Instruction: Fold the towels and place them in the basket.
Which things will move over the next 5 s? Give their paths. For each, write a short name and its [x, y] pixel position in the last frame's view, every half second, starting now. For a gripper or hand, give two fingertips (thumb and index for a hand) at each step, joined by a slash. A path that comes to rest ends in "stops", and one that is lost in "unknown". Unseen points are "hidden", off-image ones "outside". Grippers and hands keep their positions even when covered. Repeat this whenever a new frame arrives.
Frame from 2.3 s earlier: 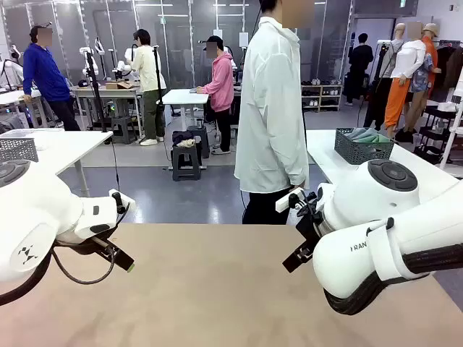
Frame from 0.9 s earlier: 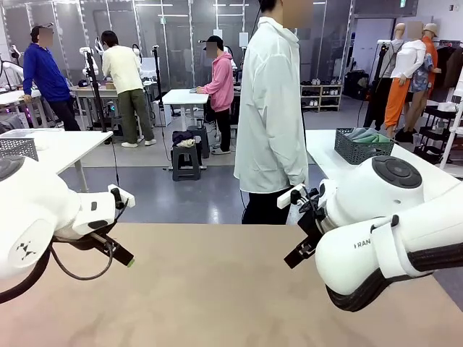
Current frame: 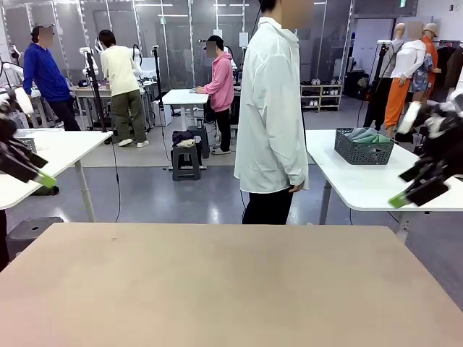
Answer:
dark gray perforated basket: [364, 147] [364, 147] [364, 147] [364, 147] [363, 147] [361, 147] [360, 147] [360, 134] [360, 117] [361, 100] [366, 96]
green towel with loop: [370, 138] [370, 138] [370, 138] [370, 138] [370, 138] [370, 138] [369, 139] [364, 126] [359, 110] [353, 93] [351, 109]
blue-gray towel: [360, 135] [360, 135] [360, 135] [360, 135] [360, 135] [359, 136] [358, 137] [355, 125] [352, 110] [349, 95] [350, 108]
green towel: [365, 142] [365, 142] [365, 142] [365, 142] [365, 143] [364, 143] [363, 143] [360, 130] [356, 114] [352, 98] [343, 120]
hand on the left: [297, 189]/[289, 192] [298, 190]/[290, 194] [299, 194]/[292, 198] [302, 202]/[294, 205] [317, 192]/[310, 196] [341, 169]/[335, 176] [364, 147]/[360, 156] [368, 129]/[365, 138] [366, 112]/[365, 121] [364, 95]/[365, 103] [370, 91]/[371, 98]
robot's left gripper: [51, 183]/[47, 166] outside/[3, 136] outside outside outside outside outside outside outside outside outside
robot's right gripper: [405, 179]/[396, 202] [451, 149]/[453, 173] outside outside outside outside outside outside outside outside outside

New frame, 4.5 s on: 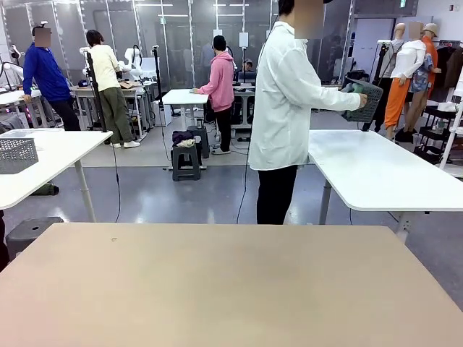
dark gray perforated basket: [361, 100] [366, 96] [370, 92] [366, 98] [337, 131] [353, 152] [414, 167] [431, 176] stops
green towel with loop: [353, 93] [351, 109] [346, 124] [334, 133] stops
blue-gray towel: [349, 95] [350, 108] [348, 123] [335, 137] stops
green towel: [352, 98] [343, 120] [337, 137] [343, 138] stops
hand on the left: [364, 95]/[365, 103] [370, 91]/[371, 98] [375, 87]/[377, 93] [368, 92]/[369, 99] [339, 124]/[339, 132] [324, 154]/[322, 162] [293, 187]/[288, 194] [287, 195]/[281, 201] [304, 200]/[295, 205] [306, 199]/[297, 204] [305, 191]/[296, 195]
hand on the right: outside outside outside [347, 86]/[353, 86] [336, 109]/[341, 110] [344, 131]/[350, 133] [391, 145]/[398, 146] [396, 155]/[407, 149] [361, 156]/[371, 151] [336, 146]/[343, 145] [325, 132]/[333, 131]

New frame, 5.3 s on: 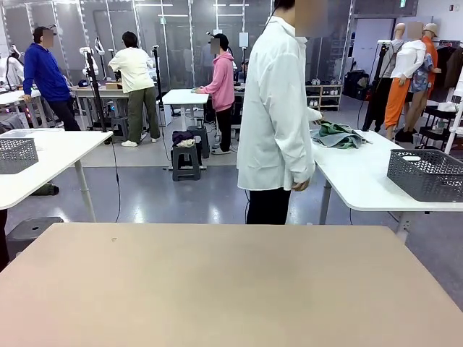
green towel with loop: [333, 132] [323, 131] [312, 129] [328, 129] [255, 158] [216, 166] [215, 176] [206, 281] [204, 299] [204, 295] [205, 291]
hand on the left: [304, 186]/[295, 190] [316, 147]/[312, 153] [328, 108]/[329, 116] [327, 97]/[326, 106] [262, 111]/[259, 119] [201, 127]/[195, 134] [156, 134]/[154, 144] [153, 231]/[151, 242] [162, 241]/[160, 251] [175, 230]/[173, 239] [188, 218]/[186, 227]
hand on the right: [319, 123]/[326, 123] [321, 111]/[327, 111] [323, 99]/[328, 99] [329, 100]/[335, 101] [274, 124]/[277, 132] [240, 146]/[241, 153] [263, 156]/[260, 166] [263, 236]/[260, 247] [270, 234]/[270, 243] [279, 211]/[283, 218] [288, 188]/[295, 193]

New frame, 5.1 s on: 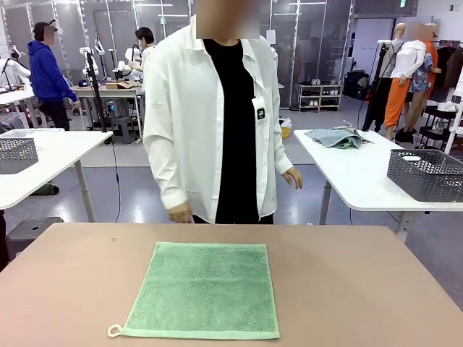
blue-gray towel: [335, 137] hidden hidden hidden [344, 100] [335, 112] [329, 125] [339, 128] [358, 127] [370, 141] [357, 157]
hand on the left: [190, 215]/[188, 224] [254, 200]/[250, 207] [318, 184]/[311, 191] outside outside [337, 111]/[340, 116] [338, 115]/[339, 122] [354, 109]/[354, 118] [379, 96]/[380, 104] [371, 115]/[371, 123] [350, 140]/[347, 150]
hand on the right: [290, 183]/[297, 188] outside outside outside [338, 68]/[343, 68] [337, 82]/[342, 82] [335, 92]/[341, 93] [341, 91]/[347, 92] [352, 88]/[358, 89] [343, 104]/[348, 106] outside
robot's left gripper: outside [34, 150]/[62, 130] [71, 207]/[98, 181] [71, 209]/[98, 183] [88, 234]/[112, 202] [113, 291]/[131, 255] [121, 318]/[136, 282] [123, 337]/[137, 300] [124, 340]/[137, 304] [123, 344]/[136, 307] outside/[133, 314]
robot's right gripper: outside [384, 135]/[409, 158] [322, 196]/[337, 229] [324, 190]/[341, 222] [313, 209]/[329, 246] [294, 253]/[297, 296] [282, 294]/[282, 339] [269, 316]/outside [267, 319]/outside [268, 319]/outside [272, 325]/outside

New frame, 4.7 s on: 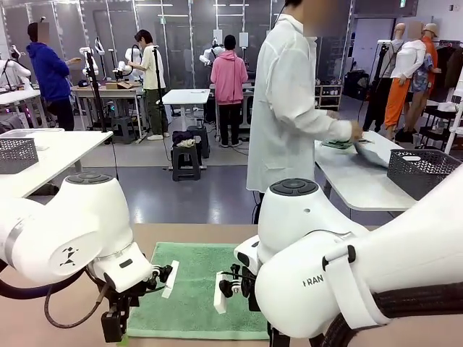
green towel with loop: [205, 291] [205, 291] [205, 291] [205, 291] [205, 291] [205, 291] [205, 291] [205, 291] [205, 291] [205, 286] [205, 280]
blue-gray towel: [372, 150] [347, 162] [349, 162] [351, 161] [351, 161] [349, 159] [346, 155] [343, 150] [343, 154] [345, 158] [348, 160]
hand on the left: [360, 131]/[359, 140] [343, 147]/[339, 157] [357, 150]/[355, 160] [371, 154]/[371, 162] [376, 161]/[379, 168] [366, 163]/[369, 170] [351, 161]/[351, 168] [336, 158]/[333, 166] [329, 163]/[325, 170] [336, 162]/[332, 170] [349, 159]/[345, 167]
hand on the right: [334, 116]/[339, 119] outside outside outside outside outside outside [335, 127]/[341, 129] [345, 140]/[352, 141] [349, 149]/[357, 152] [348, 152]/[355, 156]
robot's left gripper: [122, 346]/[135, 309] outside/[133, 317] outside/[134, 321] outside/[135, 321] [123, 345]/[133, 322] [124, 340]/[132, 321] [125, 337]/[131, 323] [128, 329]/[129, 328] [128, 330]/[130, 327] [133, 312]/[135, 309] [129, 305]/[130, 302]
robot's right gripper: [269, 322]/outside [273, 327]/outside [271, 323]/outside [271, 325]/outside [272, 330]/outside [273, 332]/outside [273, 334]/outside [273, 338]/[273, 341] [273, 338]/[273, 340] [271, 320]/[271, 322] [274, 305]/[274, 307]

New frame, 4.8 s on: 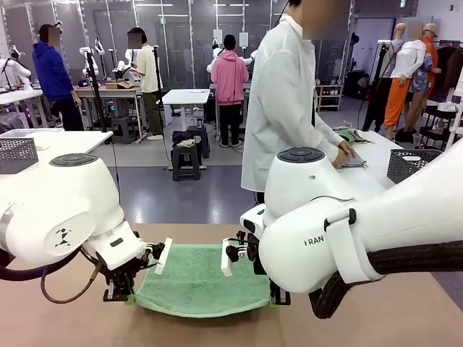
green towel with loop: [205, 280] [205, 280] [206, 276] [206, 271] [207, 268] [208, 267] stops
blue-gray towel: [347, 160] [348, 162] [349, 163] hidden [376, 187] stops
hand on the left: [345, 158]/[341, 167] [355, 160]/[351, 168] [360, 161]/[357, 168] outside [383, 184]/[380, 192] [375, 185]/[373, 193] outside outside outside outside outside
hand on the right: [348, 152]/[355, 156] outside outside outside outside outside outside [326, 134]/[331, 134] [340, 131]/[348, 130] outside outside
robot's left gripper: [130, 304]/[132, 301] [129, 305]/[130, 302] [132, 286]/[133, 283] [138, 267]/[139, 265] [150, 254]/[150, 252] [153, 249]/[153, 247] [151, 252]/[151, 251] [150, 253]/[154, 242] [147, 246]/[153, 225] [112, 230]/[124, 207] [98, 237]/[111, 214]
robot's right gripper: [273, 306]/[273, 308] [274, 305]/[274, 307] [271, 285]/[271, 287] [268, 263]/[269, 265] [260, 253]/[260, 254] [266, 247]/[266, 248] [266, 248]/[266, 249] [264, 237]/[265, 250] [267, 226]/[267, 249] [288, 223]/[275, 243] [293, 232]/[272, 247]

